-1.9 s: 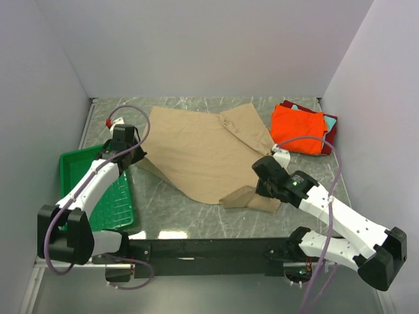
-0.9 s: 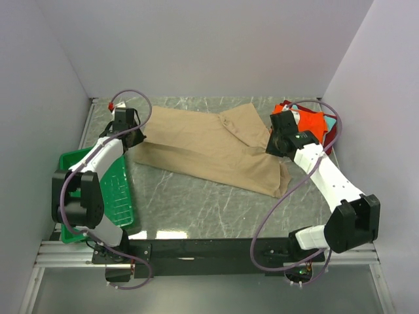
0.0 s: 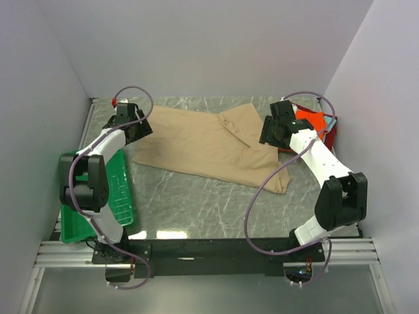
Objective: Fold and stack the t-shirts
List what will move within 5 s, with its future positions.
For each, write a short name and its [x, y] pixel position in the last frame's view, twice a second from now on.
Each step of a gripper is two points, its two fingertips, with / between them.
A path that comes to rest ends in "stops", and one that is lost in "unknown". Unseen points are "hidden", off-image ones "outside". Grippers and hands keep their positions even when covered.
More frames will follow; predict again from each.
robot's left gripper: [134, 139]/[149, 132] [142, 147]/[158, 139] [151, 153]/[167, 146] [148, 150]/[164, 142] [146, 150]/[162, 142] [145, 150]/[161, 142] [144, 150]/[159, 142] [139, 151]/[155, 142] [137, 154]/[154, 146] [160, 149]/[178, 144] [163, 155]/[180, 149]
robot's right gripper: [265, 142]/[280, 146] [269, 165]/[283, 169] [272, 184]/[284, 189] [273, 187]/[283, 192] [274, 192]/[280, 194] [272, 193]/[277, 195] [274, 195]/[274, 195] [278, 195]/[278, 195] [272, 184]/[284, 189] [248, 170]/[259, 173] [241, 179]/[251, 181]

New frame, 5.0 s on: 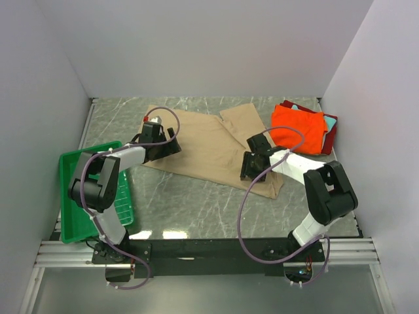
tan t-shirt: [211, 147] [210, 150] [209, 158] [209, 166] [209, 172] stops
robot's left gripper: [163, 155]/[180, 149] [160, 159]/[177, 153] [156, 163]/[174, 157] [155, 168]/[172, 162] [154, 173]/[172, 166] [151, 169]/[170, 163] [148, 156]/[167, 149] [146, 138]/[165, 129] [134, 126]/[152, 116] [138, 121]/[154, 113] [140, 127]/[156, 119]
robot's right gripper: [241, 179]/[251, 181] [238, 184]/[248, 187] [236, 194]/[246, 198] [235, 204]/[245, 208] [240, 212]/[251, 216] [247, 204]/[260, 208] [253, 177]/[266, 181] [255, 146]/[268, 149] [250, 125]/[260, 128] [252, 113]/[260, 116] [254, 123]/[261, 126]

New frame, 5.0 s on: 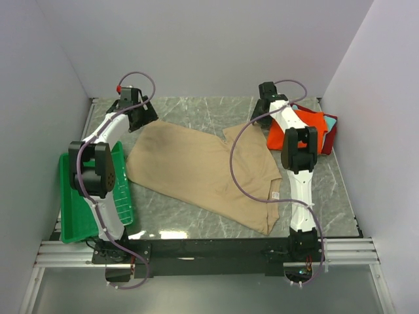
tan t-shirt: [209, 173] [209, 173] [209, 173] [209, 173] [209, 173] [209, 173] [209, 173] [209, 173] [210, 171] [210, 167] [210, 156]
robot's left gripper: [140, 127]/[156, 119] [139, 128]/[155, 120] [139, 123]/[156, 115] [140, 122]/[155, 116] [143, 117]/[151, 114] [146, 121]/[154, 118] [148, 119]/[154, 117] [153, 118]/[153, 118] [156, 117]/[156, 117] [155, 108]/[155, 108] [151, 100]/[151, 100]
robot's right gripper: [254, 124]/[261, 127] [255, 123]/[262, 126] [256, 122]/[260, 124] [256, 124]/[256, 124] [256, 125]/[256, 125] [256, 127]/[256, 127] [256, 128]/[256, 128] [257, 126]/[257, 126] [260, 119]/[260, 119] [265, 107]/[265, 107] [267, 97]/[267, 97]

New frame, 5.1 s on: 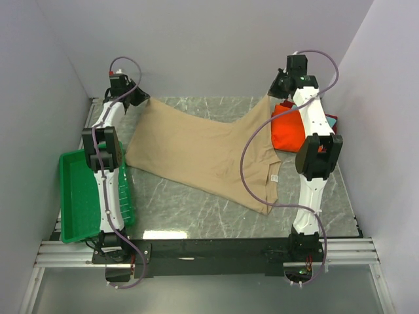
tan t-shirt: [210, 153] [210, 149] [208, 156] [206, 161] [205, 162] stops
robot's left gripper: [149, 96]/[149, 96] [146, 99]/[146, 99] [142, 115]/[142, 115] [134, 119]/[134, 119] [132, 127]/[132, 127] [130, 129]/[130, 129] [129, 133]/[129, 133] [126, 138]/[129, 136] [123, 136]/[132, 130] [138, 131]/[147, 126] [139, 129]/[148, 124]
robot's right gripper: [269, 94]/[269, 94] [274, 95]/[274, 95] [269, 129]/[269, 129] [268, 143]/[268, 143] [261, 160]/[261, 160] [260, 173]/[260, 173] [258, 181]/[258, 181] [257, 186]/[257, 186] [253, 182]/[263, 183] [241, 155]/[249, 157] [237, 155]/[244, 157]

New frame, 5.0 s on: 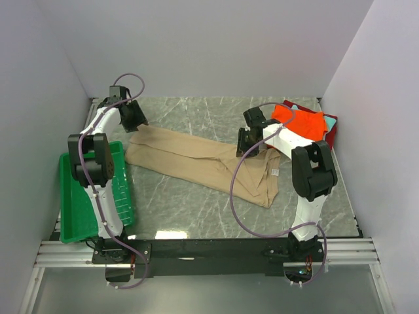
robot's left gripper: [139, 129]/[148, 124] [139, 130]/[148, 124] [139, 133]/[148, 127] [139, 133]/[148, 128] [139, 137]/[148, 131] [142, 139]/[152, 134] [191, 143]/[201, 141] [214, 171]/[224, 170] [216, 176]/[225, 176] [221, 184]/[226, 183] [221, 183]/[221, 183]
robot's right gripper: [237, 155]/[244, 157] [240, 159]/[240, 159] [234, 161]/[234, 161] [226, 171]/[226, 171] [219, 179]/[222, 179] [220, 173]/[228, 172] [248, 178]/[257, 180] [250, 190]/[258, 192] [253, 189]/[260, 192] stops

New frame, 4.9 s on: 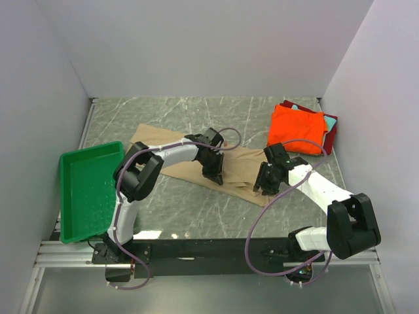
robot's left gripper: [222, 184]/[222, 184] [215, 178]/[215, 178] [211, 180]/[216, 180] [189, 154]/[200, 151] [153, 135]/[163, 129] [147, 132]/[157, 125] [144, 130]/[153, 123] [141, 130]/[149, 122] [141, 129]/[150, 120] [138, 122]/[148, 114] [150, 133]/[161, 125]
robot's right gripper: [255, 190]/[262, 193] [254, 188]/[261, 191] [251, 189]/[258, 192] [265, 155]/[275, 160] [269, 152]/[276, 156] [268, 150]/[273, 153] [272, 156]/[272, 156] [276, 155]/[276, 155] [275, 156]/[281, 159] [278, 148]/[286, 153] [250, 151]/[258, 154]

